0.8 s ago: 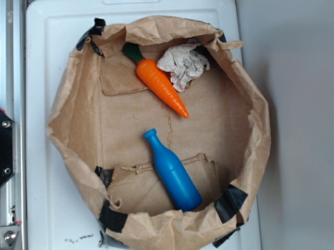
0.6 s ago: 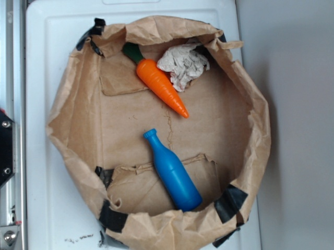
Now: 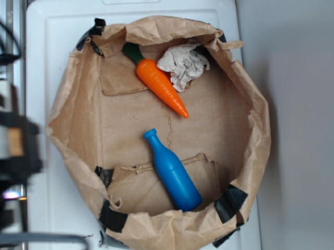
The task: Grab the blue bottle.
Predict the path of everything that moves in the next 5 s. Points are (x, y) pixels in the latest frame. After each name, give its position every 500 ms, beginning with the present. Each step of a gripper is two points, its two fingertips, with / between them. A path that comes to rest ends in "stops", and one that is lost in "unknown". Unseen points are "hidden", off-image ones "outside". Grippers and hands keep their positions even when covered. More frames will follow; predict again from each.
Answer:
blue plastic bottle: (175, 173) (175, 173) (175, 173) (175, 173) (175, 173) (175, 173) (175, 173) (175, 173) (175, 173) (176, 173) (182, 180)
black robot gripper: (37, 129)/(40, 165) (71, 125)/(73, 160) (120, 108)/(118, 143) (169, 91)/(163, 126) (176, 102)/(167, 135) (173, 122)/(163, 155) (171, 144)/(160, 177) (169, 165)/(157, 199) (192, 148)/(185, 183) (210, 130)/(206, 164) (183, 141)/(174, 173)

